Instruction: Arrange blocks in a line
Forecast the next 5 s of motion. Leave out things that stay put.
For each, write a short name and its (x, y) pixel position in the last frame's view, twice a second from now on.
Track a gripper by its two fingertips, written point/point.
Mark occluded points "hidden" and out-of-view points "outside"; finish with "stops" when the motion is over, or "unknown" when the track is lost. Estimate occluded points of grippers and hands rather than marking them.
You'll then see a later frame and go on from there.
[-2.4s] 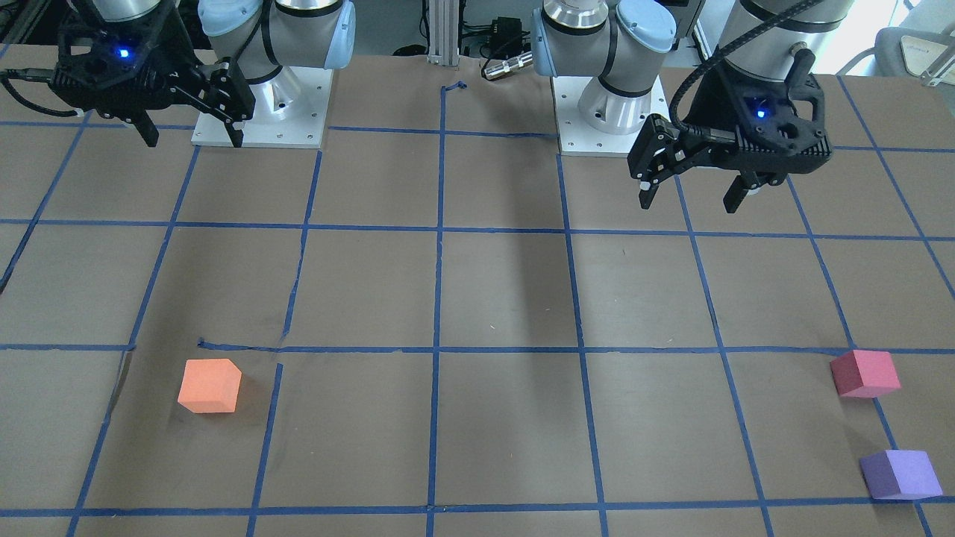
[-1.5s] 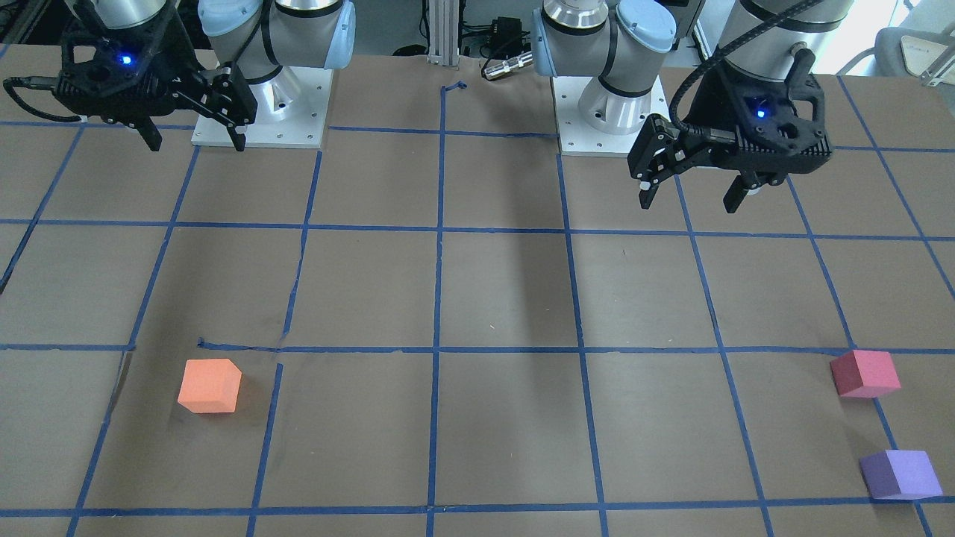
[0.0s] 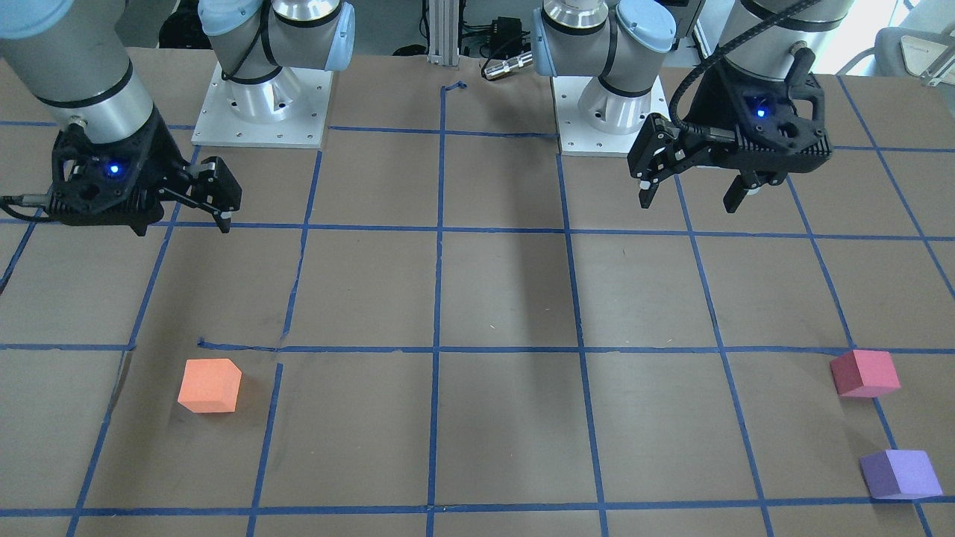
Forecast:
orange block: (210, 386) (210, 386) (210, 386) (210, 386) (228, 383) (272, 376) (360, 378) (434, 384) (452, 393) (470, 403) (473, 404)
robot's left gripper: (724, 208)/(646, 205) (723, 207)/(646, 204) (723, 207)/(646, 204) (722, 208)/(645, 204) (723, 208)/(645, 204) (722, 208)/(645, 204) (722, 208)/(645, 205) (723, 208)/(646, 206) (723, 209)/(645, 206) (723, 210)/(646, 207) (718, 235)/(641, 232)
robot's right gripper: (224, 221)/(148, 222) (203, 316)/(129, 324) (207, 382)/(139, 390) (225, 396)/(164, 397) (228, 396)/(180, 397) (265, 389)/(226, 388) (390, 379)/(351, 379) (473, 390)/(439, 392) (490, 407)/(456, 411) (500, 402)/(441, 407) (435, 381)/(368, 383)

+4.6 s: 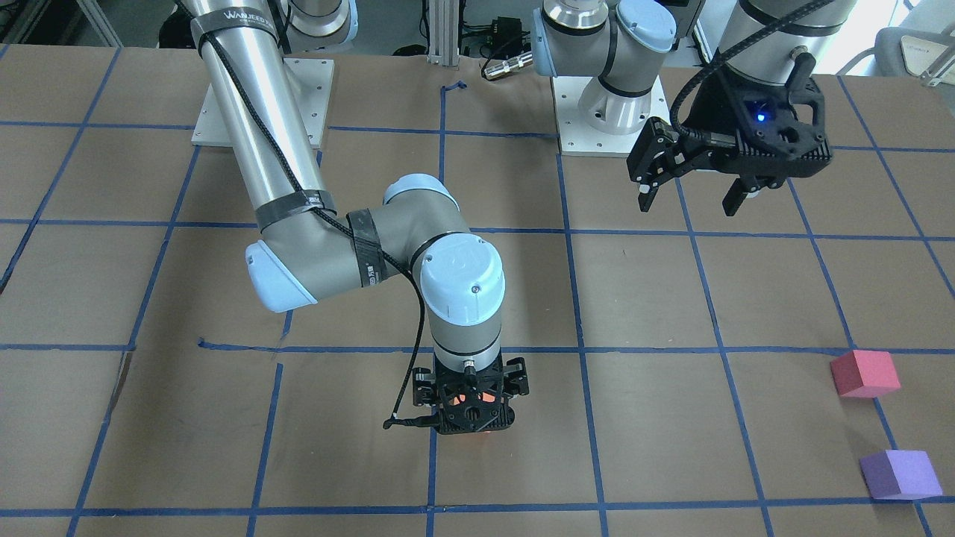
orange block: (473, 404) (473, 404) (473, 404) (473, 404) (473, 404) (473, 404) (473, 404) (473, 404) (473, 404) (520, 415) (635, 440)
robot's left gripper: (722, 211)/(645, 208) (716, 242)/(639, 239) (678, 307)/(604, 305) (601, 367)/(532, 365) (534, 397)/(469, 398) (511, 401)/(451, 401) (508, 406)/(449, 406) (506, 409)/(449, 409) (496, 412)/(459, 412) (500, 416)/(468, 418) (623, 457)/(589, 463)
robot's right gripper: (497, 400)/(437, 405) (420, 375)/(352, 377) (320, 322)/(243, 324) (285, 250)/(207, 247) (267, 201)/(190, 196) (259, 187)/(183, 186) (254, 187)/(177, 185) stops

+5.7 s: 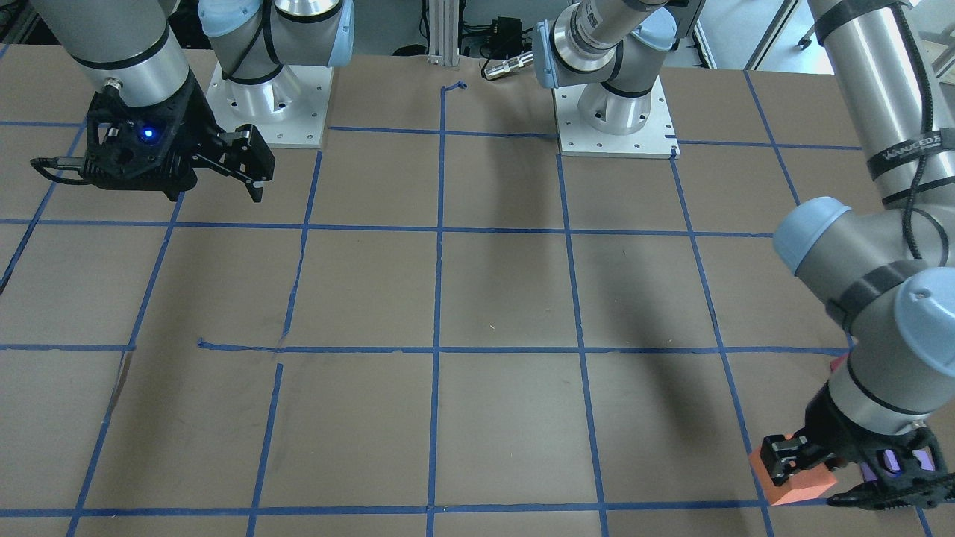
orange block: (792, 474) (886, 445) (893, 436) (888, 430) (884, 423) stops
robot's left gripper: (843, 468)/(807, 473) (923, 443)/(887, 442) (931, 427)/(899, 427) (919, 427)/(888, 427) (908, 428)/(879, 427) (901, 429)/(872, 428) (897, 428)/(868, 427) (918, 423)/(863, 421) outside/(900, 387) outside/(943, 284) outside/(883, 219)

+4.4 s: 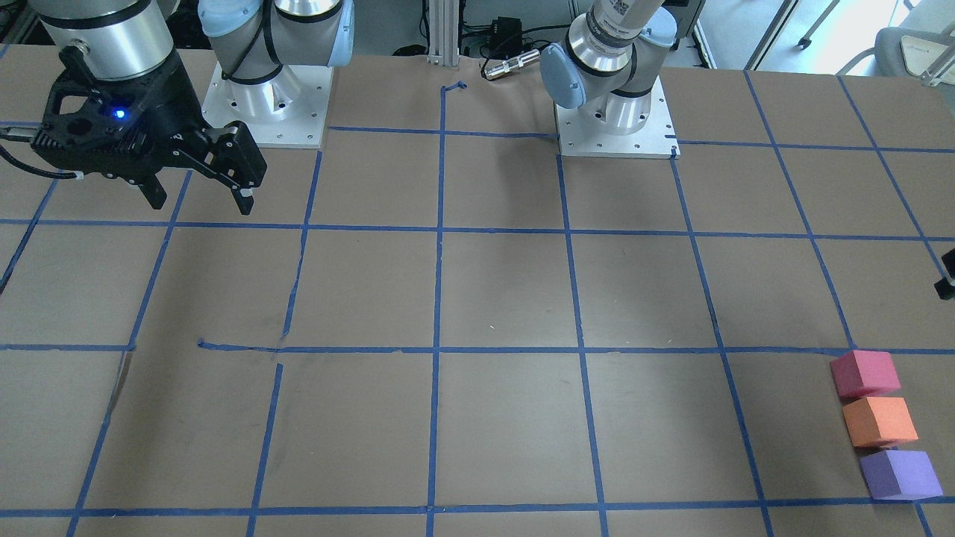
robot's left gripper: outside/(943, 297) outside/(894, 220) (854, 233)/(779, 229) (743, 239)/(664, 242) (703, 237)/(623, 239) (703, 236)/(624, 238) (705, 237)/(626, 239) (706, 237)/(626, 240) (708, 237)/(628, 240) (719, 239)/(639, 243) (721, 239)/(641, 243)
robot's right gripper: (245, 208)/(165, 202) (245, 208)/(165, 203) (247, 209)/(168, 203) (246, 208)/(166, 202) (242, 208)/(162, 202) (236, 209)/(155, 202) (234, 209)/(153, 201) (232, 208)/(150, 200) (237, 206)/(155, 200) (243, 194)/(160, 189) (245, 185)/(162, 181)

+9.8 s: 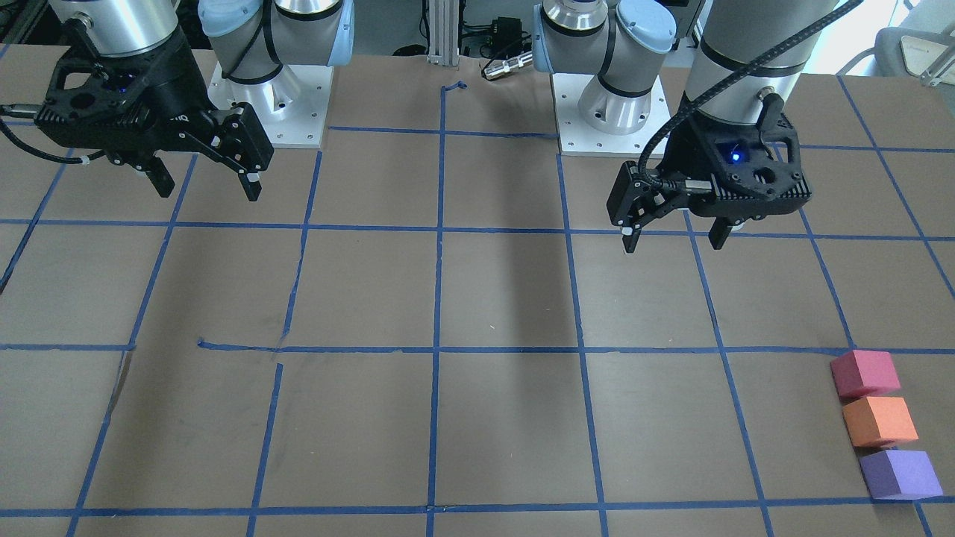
robot's right gripper: (252, 195)/(172, 191) (251, 196)/(171, 192) (252, 198)/(173, 193) (255, 194)/(177, 189) (253, 186)/(178, 178) (257, 184)/(182, 176) (264, 182)/(189, 178) (268, 183)/(193, 180) (274, 184)/(200, 182) stops

